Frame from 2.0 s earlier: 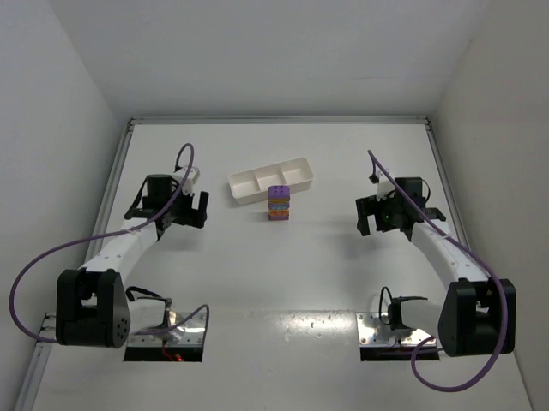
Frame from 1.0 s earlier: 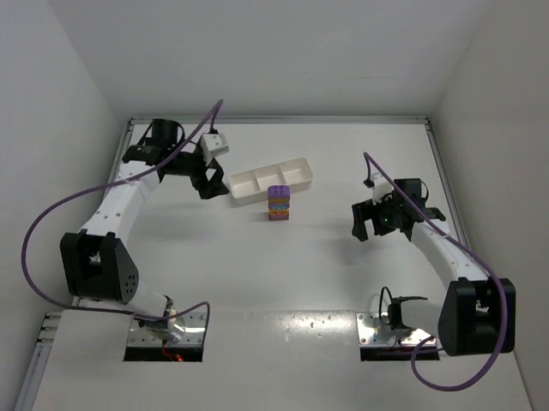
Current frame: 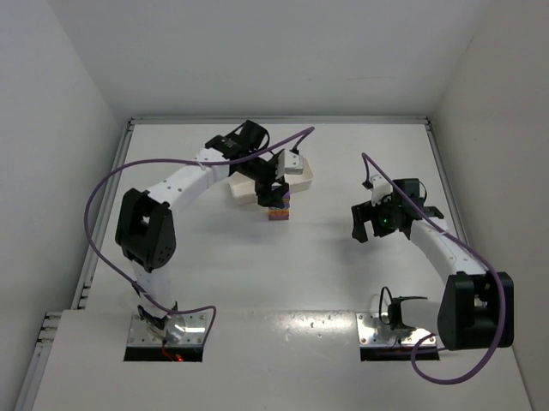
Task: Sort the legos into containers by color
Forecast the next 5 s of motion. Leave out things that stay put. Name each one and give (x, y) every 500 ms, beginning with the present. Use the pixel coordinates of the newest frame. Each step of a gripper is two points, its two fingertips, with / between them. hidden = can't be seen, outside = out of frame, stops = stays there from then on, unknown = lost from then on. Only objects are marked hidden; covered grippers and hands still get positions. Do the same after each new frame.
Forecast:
purple curved lego brick: (279, 193) (279, 193) (279, 193) (279, 193) (278, 199) (285, 204) (287, 205) (287, 205) (287, 206) (287, 206) (276, 195)
brown lego plate: (279, 198) (279, 198) (279, 198) (279, 198) (279, 204) (286, 210) (288, 210) (288, 210) (288, 212) (288, 212) (277, 199)
yellow black-striped lego brick: (279, 201) (279, 201) (279, 201) (279, 201) (279, 208) (288, 213) stops
purple lego with blue flower print: (279, 205) (279, 205) (279, 205) (279, 206) (280, 215) (292, 222) (294, 223) stops
yellow lego with orange print: (279, 212) (279, 212) (279, 212) (279, 212) (282, 223) (297, 234) (299, 236) stops
purple curved lego brick: (279, 216) (279, 216) (279, 216) (279, 216) (283, 230) (300, 243) (303, 245) (304, 246) stops
brown lego plate: (279, 218) (279, 218) (279, 218) (279, 218) (284, 233) (303, 248) (305, 250) stops
robot's left gripper: (285, 185)/(285, 207) (285, 192)/(285, 208) (284, 188)/(285, 204) (285, 189)/(285, 198) (283, 195)/(283, 203) (291, 200)/(289, 206) (292, 200)/(290, 205) (292, 200)/(290, 205) (292, 202)/(290, 207) (293, 202)/(290, 206) (282, 192)/(280, 196)
robot's right gripper: (353, 234)/(378, 225) (353, 234)/(378, 225) (353, 234)/(378, 225) (353, 234)/(378, 225) (343, 226)/(365, 214) (322, 211)/(334, 199) (304, 226)/(310, 213) (296, 223)/(301, 212) (295, 229)/(299, 217) (296, 226)/(298, 222) (296, 227)/(298, 223)

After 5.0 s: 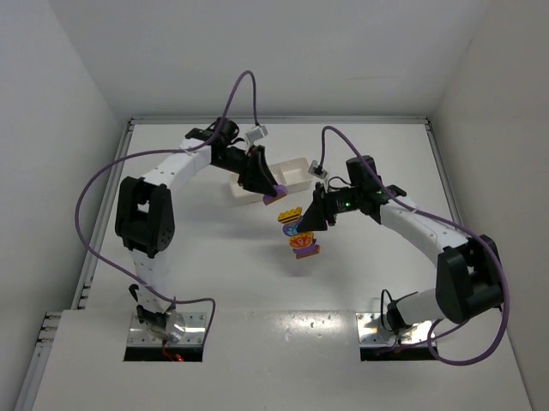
purple curved lego brick: (274, 193) (265, 197) (258, 201) (255, 203) (255, 200) (253, 199) (251, 198) (250, 197) (248, 197) stops
brown lego plate: (276, 198) (267, 201) (260, 205) (256, 208) (256, 205) (255, 204) (252, 203) (251, 202) (250, 202) stops
yellow black-striped lego brick: (290, 215) (295, 219) (302, 221) (328, 180) (359, 168) (354, 160) (338, 165) (309, 189) (285, 204) (284, 189) (295, 214)
purple lego with blue flower print: (295, 227) (300, 230) (307, 232) (331, 190) (359, 179) (353, 170) (338, 176) (309, 201) (287, 216) (287, 200) (299, 222)
yellow lego with orange print: (301, 240) (307, 242) (313, 242) (333, 201) (358, 191) (351, 181) (338, 188) (309, 212) (289, 227) (291, 211) (305, 232)
purple curved lego brick: (305, 249) (311, 251) (317, 250) (336, 209) (359, 201) (351, 191) (339, 198) (310, 220) (291, 237) (293, 220) (310, 239)
brown lego plate: (308, 253) (314, 255) (320, 254) (339, 213) (359, 205) (352, 196) (340, 202) (311, 224) (291, 241) (295, 226) (313, 243)
robot's left gripper: (280, 190)/(278, 194) (271, 191)/(271, 196) (262, 196)/(263, 203) (258, 198)/(259, 205) (258, 195)/(259, 202) (255, 193)/(257, 200) (254, 192)/(256, 199) (252, 191)/(254, 198) (251, 191)/(253, 197) (249, 190)/(251, 197) (246, 194)/(248, 200)
robot's right gripper: (297, 228)/(298, 223) (300, 231)/(303, 225) (307, 235)/(311, 228) (329, 188)/(338, 183) (355, 181)/(364, 180) (351, 169)/(360, 169) (339, 173)/(347, 172) (310, 204)/(314, 199) (284, 222)/(287, 218) (284, 205)/(290, 202) (298, 226)/(306, 222)

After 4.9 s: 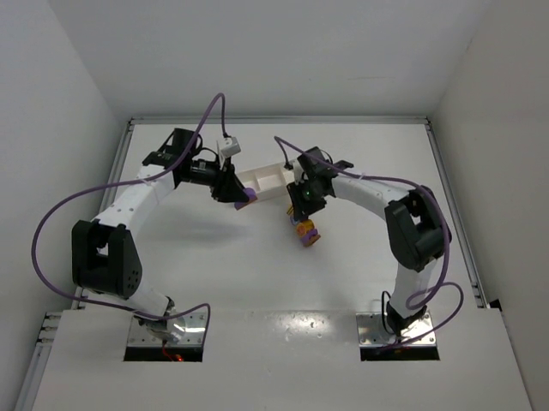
purple curved lego brick: (244, 198) (243, 200) (242, 200) (245, 204) (248, 207) (250, 211) (250, 212) (247, 205) (240, 188) (241, 183) (242, 182)
brown lego plate: (246, 203) (245, 205) (244, 205) (248, 209) (251, 212) (252, 216) (252, 217) (256, 221) (265, 232) (270, 206) (274, 182)
yellow black-striped lego brick: (295, 211) (293, 229) stops
purple lego with blue flower print: (299, 219) (299, 236) stops
yellow lego with orange print: (305, 229) (307, 245) stops
purple curved lego brick: (310, 236) (314, 251) stops
brown lego plate: (312, 241) (317, 254) stops
robot's left gripper: (247, 192)/(249, 199) (246, 196)/(248, 202) (244, 196)/(246, 201) (250, 199)/(249, 203) (254, 203)/(253, 207) (256, 206)/(254, 210) (256, 208)/(254, 212) (254, 203)/(252, 206) (242, 182)/(246, 186) (241, 174)/(248, 178) (243, 176)/(250, 179)
robot's right gripper: (297, 218)/(304, 215) (294, 239)/(305, 230) (288, 230)/(301, 215) (267, 233)/(271, 220) (257, 227)/(258, 218) (252, 220)/(255, 210) (252, 219)/(253, 214) (255, 223)/(256, 215) (266, 239)/(267, 232) (273, 210)/(277, 205) (269, 185)/(275, 181)

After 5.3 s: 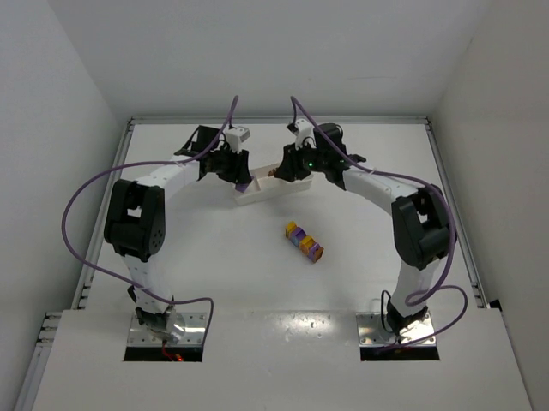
white three-compartment tray: (271, 182) (271, 182) (271, 182) (271, 183) (272, 189) (274, 194) stops
purple curved lego brick: (244, 183) (249, 187) (249, 187) (249, 189) (250, 197) (253, 205) hidden hidden (253, 205) stops
brown lego plate: (276, 171) (276, 173) (270, 177) (269, 182) (270, 190) (271, 197) (271, 197) hidden hidden hidden hidden
brown lego plate: (317, 254) (317, 254) (317, 254) (317, 254) (317, 254) (317, 254) (317, 254) (317, 254) (315, 251) (315, 251) (316, 242)
robot's left gripper: (243, 177)/(252, 180) (242, 173)/(254, 178) (236, 154)/(249, 161) (235, 156)/(248, 163) (236, 157)/(248, 164) (238, 166)/(250, 173) (271, 222)/(270, 237) (292, 231)/(287, 246) (297, 223)/(291, 238) (303, 226)/(296, 241) (305, 231)/(301, 240)
robot's right gripper: (276, 174)/(282, 170) (275, 174)/(281, 171) (270, 176)/(277, 172) (267, 184)/(279, 177) (272, 197)/(283, 191) (264, 184)/(276, 177) (324, 188)/(340, 176) (353, 220)/(371, 209) (355, 225)/(372, 214) (357, 226)/(374, 215) (354, 230)/(370, 220)

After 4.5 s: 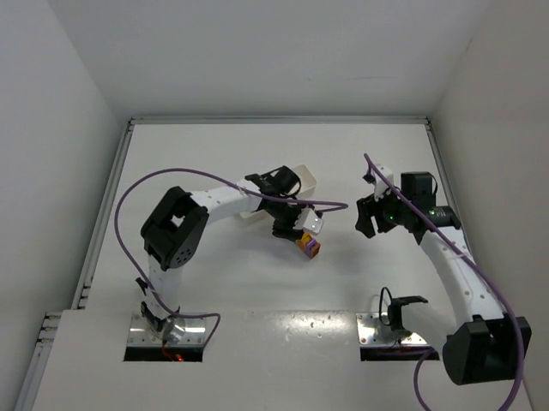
yellow black-striped lego brick: hidden hidden (280, 237) (282, 238) (282, 239) (279, 244) (277, 255) (278, 252) hidden (277, 256) (277, 256)
purple lego with blue flower print: (297, 235) (292, 235) (290, 235) (293, 235) (293, 236) (291, 241) (287, 253) (287, 251) hidden (288, 258) (288, 258)
yellow lego with orange print: (305, 242) (302, 238) (303, 234) (307, 232) (312, 228) (324, 222) (339, 221) (342, 224) (339, 230) (331, 231) (322, 229)
purple curved lego brick: (311, 248) (311, 241) (313, 234) (316, 230) (322, 226) (333, 218) (348, 218) (351, 222) (348, 228) (340, 228) (332, 226)
brown lego plate: (315, 251) (316, 242) (319, 233) (323, 229) (328, 224) (339, 217) (353, 217) (357, 220) (354, 226) (346, 225) (338, 223)
robot's left gripper: (303, 226)/(296, 241) (305, 231)/(301, 240) (297, 226)/(295, 234) (300, 227)/(298, 234) (300, 226)/(298, 232) (297, 232)/(295, 239) (289, 249)/(289, 258) (292, 245)/(293, 255) (297, 248)/(298, 269) (315, 228)/(310, 244) (317, 228)/(313, 243)
robot's right gripper: (357, 226)/(374, 215) (354, 230)/(370, 220) (340, 235)/(347, 223) (327, 235)/(329, 223) (320, 236)/(321, 230) (335, 228)/(337, 221) (351, 227)/(354, 221) (353, 229)/(357, 223) (353, 238)/(354, 233) (343, 236)/(343, 230) (334, 234)/(333, 228)

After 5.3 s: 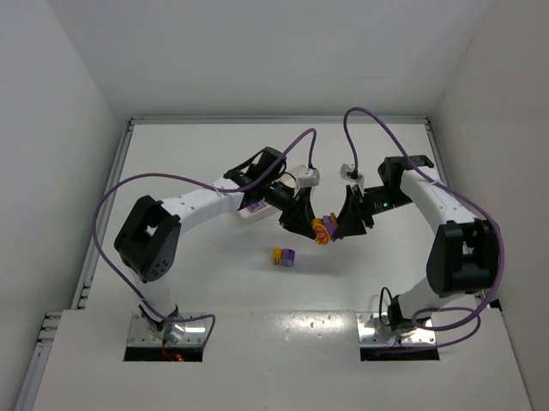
yellow lego with orange print: (320, 231) (314, 241) (308, 216) (301, 181) (296, 170) (297, 172) (301, 181) hidden hidden hidden hidden
purple curved lego brick: (329, 228) (340, 210) (358, 201) (366, 194) (367, 193) (366, 196) (357, 202) (343, 207) (336, 207) (332, 209) (330, 211)
brown lego plate: (335, 225) (346, 207) (364, 199) (372, 192) (373, 191) (372, 195) (363, 200) (349, 205) (342, 205) (338, 207) (336, 208)
robot's left gripper: (318, 230)/(317, 237) (312, 239)/(311, 246) (303, 213)/(306, 221) (292, 175)/(299, 183) (289, 168)/(296, 174) (291, 171)/(298, 176) (294, 173)/(306, 182) (317, 187)/(318, 196) (323, 199)/(321, 207) (328, 205)/(325, 213) (329, 207)/(327, 214)
robot's right gripper: (333, 235)/(332, 229) (342, 220)/(341, 213) (360, 209)/(362, 203) (367, 199)/(372, 195) (367, 199)/(372, 195) (365, 203)/(371, 200) (357, 207)/(361, 204) (345, 214)/(345, 210) (337, 214)/(337, 210) (333, 216)/(333, 212) (332, 217)/(331, 213)

